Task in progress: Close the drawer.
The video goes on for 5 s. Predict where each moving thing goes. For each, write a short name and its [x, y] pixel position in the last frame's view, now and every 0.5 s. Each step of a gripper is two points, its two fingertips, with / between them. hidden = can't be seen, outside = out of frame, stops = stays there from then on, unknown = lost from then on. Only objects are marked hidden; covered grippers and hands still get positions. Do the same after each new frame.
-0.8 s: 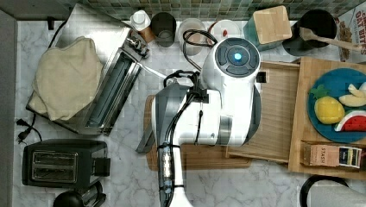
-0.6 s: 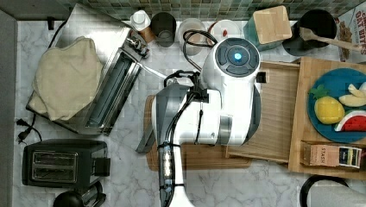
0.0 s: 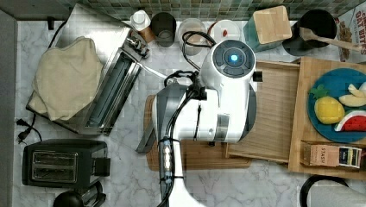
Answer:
wooden drawer: [265, 110] [265, 110] [265, 110] [266, 110] [267, 110] [268, 110] [280, 111] [293, 112] [307, 114] [315, 115] [317, 115]
gripper: [210, 97]/[206, 93] [210, 86]/[206, 83] [206, 99]/[201, 96] [209, 100]/[205, 99] [213, 108]/[209, 106] [217, 106]/[212, 105] [232, 107]/[227, 107] [265, 106]/[260, 105] [287, 108]/[282, 108] [290, 114]/[285, 113] [290, 118]/[285, 118]

